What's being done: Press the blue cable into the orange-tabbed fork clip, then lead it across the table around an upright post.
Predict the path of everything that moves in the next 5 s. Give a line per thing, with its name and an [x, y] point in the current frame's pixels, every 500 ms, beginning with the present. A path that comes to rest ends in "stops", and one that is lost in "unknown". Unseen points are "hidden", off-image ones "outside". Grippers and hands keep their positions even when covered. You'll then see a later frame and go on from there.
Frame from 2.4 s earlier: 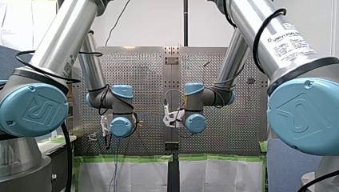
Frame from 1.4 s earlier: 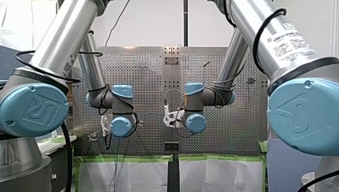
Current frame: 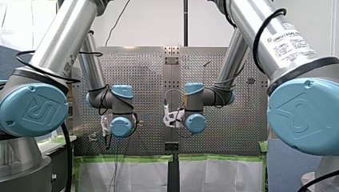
blue cable: [123, 133] [123, 133] [123, 133] [123, 133] [122, 136] [119, 140] [118, 140] [119, 137] [120, 133] [121, 131] [120, 134]
robot's left gripper: [133, 117] [133, 117] [133, 117] [133, 117] [133, 117] [126, 130] [126, 129] [127, 121] [129, 113] [124, 117] [119, 121]
robot's right gripper: [182, 113] [182, 113] [182, 113] [181, 119] [182, 133] [182, 134] [182, 133] [179, 116] [176, 108] [176, 117] [175, 126]

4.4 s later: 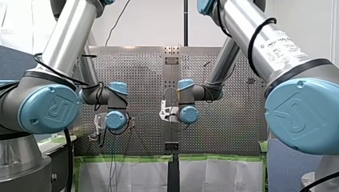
blue cable: [121, 130] [120, 133] [120, 136] stops
robot's left gripper: [125, 117] [120, 120] [116, 131] [120, 136] [119, 134] [117, 133] [118, 132] [119, 137] [116, 139] [118, 134] [120, 131]
robot's right gripper: [176, 114] [175, 126] [175, 125] [175, 130] [177, 135] [177, 133] [179, 134] [180, 138] stops

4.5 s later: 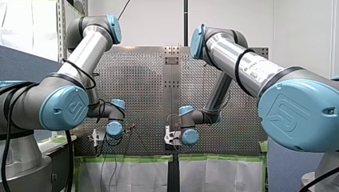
robot's left gripper: [118, 134] [120, 131] [121, 127] [119, 126] [117, 129] [118, 138] [120, 130] [125, 127] [124, 127] [124, 131] [125, 131]
robot's right gripper: [180, 138] [182, 137] [184, 133] [185, 129] stops

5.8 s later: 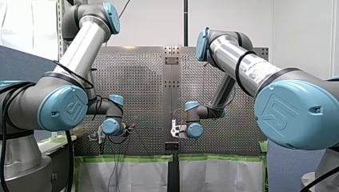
robot's left gripper: [127, 131] [128, 131] [130, 133] [134, 130] [137, 127] [140, 131] [143, 130] [147, 126] [147, 126] [144, 125] [141, 130]
robot's right gripper: [185, 132] [185, 132] [185, 132] [186, 133] [185, 132] [181, 131] [180, 131] [178, 131] stops

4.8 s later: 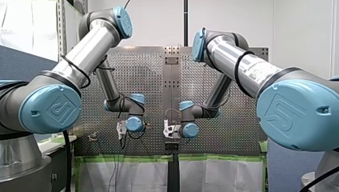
blue cable: [126, 137] [126, 137] [126, 137] [126, 137] [126, 137] [126, 136] [126, 136] [128, 134] [129, 131] [131, 128] [132, 126]
robot's left gripper: [142, 126] [141, 134] [143, 131] [142, 131] [143, 129] [142, 129] [143, 129] [146, 125] [152, 109] [155, 100] [157, 91]
robot's right gripper: [176, 131] [176, 131] [176, 131] [178, 132] [178, 132] [178, 133] [178, 133] [179, 127] [181, 113] [182, 98] [184, 89]

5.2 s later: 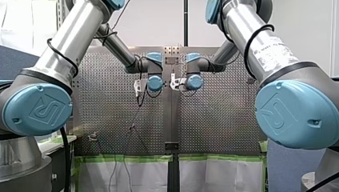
blue cable: [132, 125] [133, 124] [133, 123] [134, 121] [135, 119] [136, 116] [136, 116] [137, 115] [138, 114] stops
robot's left gripper: [157, 85] [158, 80] [159, 75] [160, 72] [163, 64] [165, 55] [167, 56] [170, 54] [175, 55] [177, 51] [185, 58]
robot's right gripper: [184, 86] [186, 77] [187, 68] [190, 56] [196, 54] [200, 49] [205, 48] [210, 48] [216, 49] [221, 50] [226, 51]

